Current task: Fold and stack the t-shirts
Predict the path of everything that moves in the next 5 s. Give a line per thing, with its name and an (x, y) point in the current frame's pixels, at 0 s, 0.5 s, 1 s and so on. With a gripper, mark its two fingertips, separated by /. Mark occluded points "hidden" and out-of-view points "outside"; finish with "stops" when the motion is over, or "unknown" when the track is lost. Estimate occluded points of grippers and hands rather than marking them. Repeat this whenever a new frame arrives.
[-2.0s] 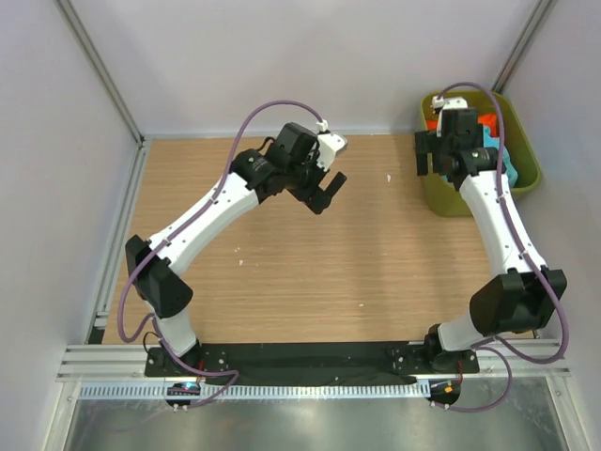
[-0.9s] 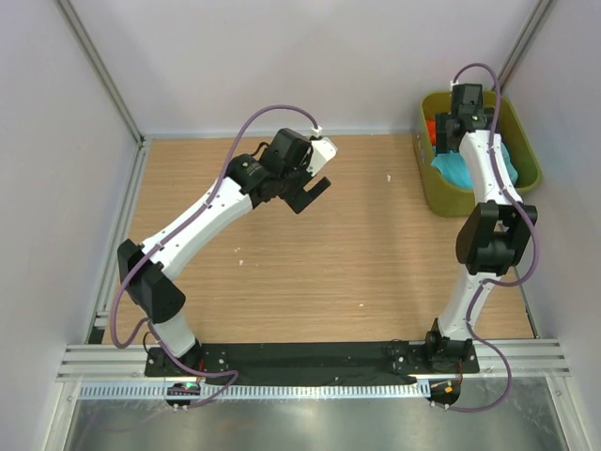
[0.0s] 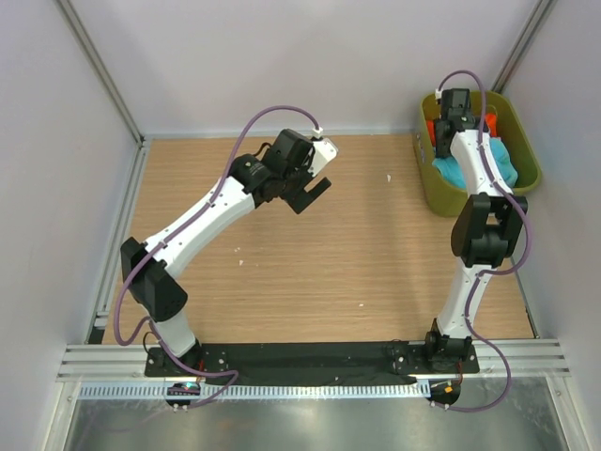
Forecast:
turquoise t-shirt: (470, 164) (445, 154) (381, 130) (310, 159) (279, 272) (279, 272) (279, 272) (279, 271) (277, 250) (276, 233) (276, 231)
robot's left gripper: (279, 172)/(303, 199) (274, 168)/(299, 194) (204, 145)/(239, 152) (200, 149)/(234, 154) (218, 185)/(248, 196) (223, 233)/(238, 252) (244, 272)/(250, 292) (246, 280)/(254, 295) (253, 278)/(253, 278) (261, 148)/(274, 168) (215, 163)/(246, 174)
robot's right gripper: (448, 155)/(461, 153) (460, 147)/(460, 147) (414, 83)/(414, 83) (348, 90)/(354, 87) (346, 160)/(370, 139) (331, 169)/(354, 147) (331, 169)/(354, 147) (333, 176)/(355, 153) (337, 176)/(359, 154) (346, 168)/(370, 145) (349, 179)/(371, 157)

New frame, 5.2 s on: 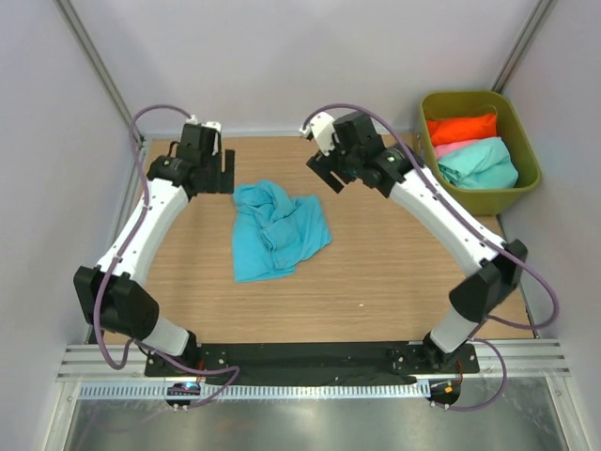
turquoise t-shirt: (276, 231) (276, 231) (276, 231) (276, 231) (276, 231) (277, 229) (293, 199) (295, 204) stops
robot's left gripper: (200, 186)/(229, 188) (200, 249)/(223, 239) (196, 258)/(218, 244) (187, 272)/(206, 254) (186, 272)/(203, 254) (198, 266)/(214, 247) (218, 252)/(232, 240) (234, 217)/(252, 210) (204, 222)/(223, 212) (158, 238)/(175, 222) (163, 246)/(180, 230)
robot's right gripper: (331, 177)/(351, 154) (270, 187)/(283, 169) (238, 190)/(252, 175) (240, 204)/(252, 191) (249, 200)/(254, 195) (264, 176)/(264, 176) (285, 126)/(285, 126) (288, 144)/(297, 133) (259, 133)/(272, 115) (249, 220)/(255, 209) (236, 228)/(242, 217)

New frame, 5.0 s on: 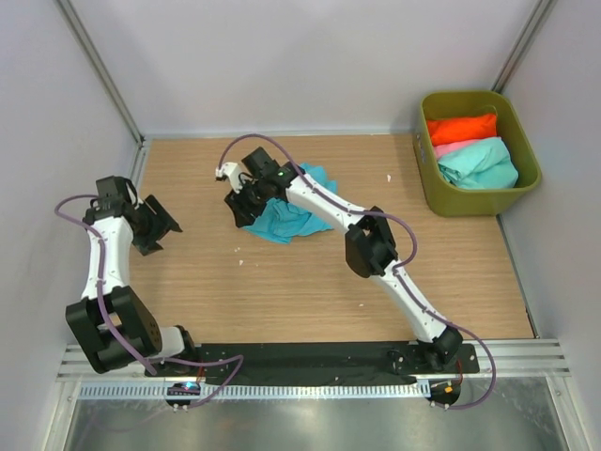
turquoise t-shirt: (296, 206) (296, 206) (296, 206) (299, 202) (314, 160) (312, 170) (313, 176) stops
robot's left gripper: (163, 246)/(179, 230) (163, 250)/(180, 234) (165, 252)/(182, 235) (175, 250)/(190, 234) (236, 205)/(253, 200) (248, 183)/(266, 182) (296, 206)/(312, 215) (294, 201)/(307, 211) (307, 203)/(318, 214) stops
robot's right gripper: (237, 227)/(243, 216) (239, 231)/(244, 222) (243, 220)/(243, 220) (253, 195)/(253, 195) (295, 84)/(295, 84) (308, 94)/(308, 94) (341, 91)/(341, 91) (343, 97)/(343, 97) (348, 92)/(348, 92) stops

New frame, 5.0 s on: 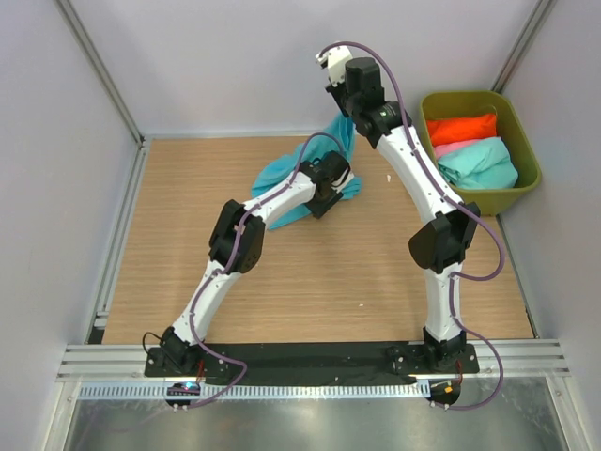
turquoise t-shirt: (313, 176) (313, 176) (313, 176) (314, 175) (316, 175) (319, 152) (319, 178) (324, 220) (327, 209) (324, 159) (337, 201)
robot's left gripper: (304, 203)/(315, 214) (306, 202)/(315, 212) (311, 206)/(315, 209) (301, 202)/(301, 202) (272, 174)/(272, 174) (201, 112)/(201, 112) (146, 116)/(147, 117) (120, 117)/(120, 117) (175, 135)/(175, 135) (152, 144)/(152, 144) (108, 143)/(108, 143)
robot's right gripper: (348, 94)/(348, 94) (347, 95)/(347, 95) (347, 95)/(347, 95) (349, 95)/(349, 95) (352, 95)/(352, 95) (418, 54)/(418, 54) (504, 65)/(504, 65) (542, 67)/(542, 67) (423, 88)/(423, 88) (464, 95)/(464, 95) (533, 103)/(533, 103)

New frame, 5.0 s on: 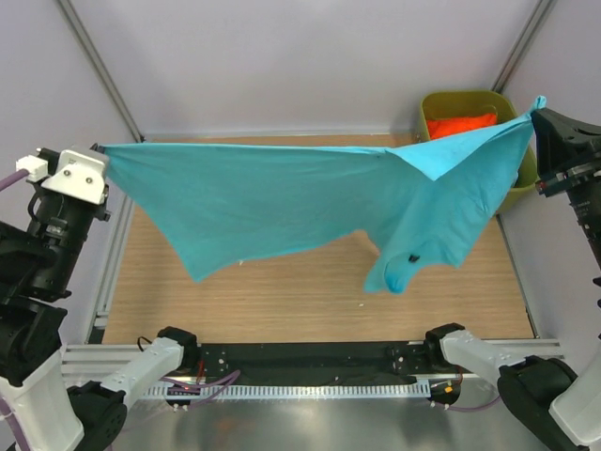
turquoise t-shirt: (338, 195) (324, 265) (306, 265) (302, 252) (302, 242) (302, 235) (302, 231) stops
robot's left gripper: (106, 142)/(106, 142) (166, 160)/(166, 160) (211, 195)/(211, 195) (208, 175)/(208, 175) (208, 164)/(208, 164) (207, 157)/(207, 157) (204, 158)/(204, 158) (194, 154)/(195, 154) (193, 153)/(193, 153) (192, 155)/(192, 155) (192, 159)/(193, 159)
robot's right gripper: (534, 102)/(534, 102) (436, 117)/(436, 117) (369, 153)/(369, 153) (354, 136)/(354, 136) (361, 128)/(361, 128) (362, 128)/(362, 128) (359, 124)/(359, 124) (349, 125)/(349, 125) (345, 124)/(345, 124) (353, 133)/(353, 133) (361, 128)/(361, 128)

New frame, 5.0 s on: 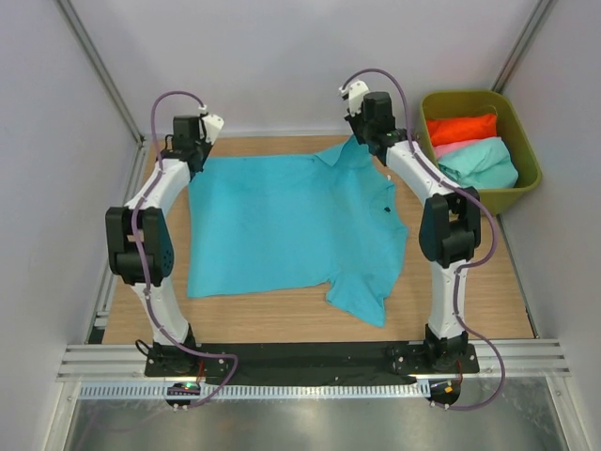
turquoise t-shirt: (299, 228) (300, 235) (301, 243) stops
robot's left gripper: (193, 158)/(193, 158) (188, 164)/(189, 164) (190, 188)/(190, 188) (192, 212)/(192, 212) (179, 212)/(205, 223) (195, 214)/(208, 215) (197, 229)/(207, 227) (196, 234)/(204, 232) (197, 227)/(202, 225) (199, 224)/(201, 223) (193, 210)/(193, 210)
robot's right gripper: (360, 127)/(360, 127) (369, 146)/(369, 146) (373, 170)/(373, 170) (363, 195)/(363, 195) (367, 208)/(371, 205) (361, 183)/(371, 176) (357, 202)/(365, 196) (356, 202)/(363, 196) (358, 207)/(365, 202) (360, 212)/(366, 207) (367, 224)/(372, 220)

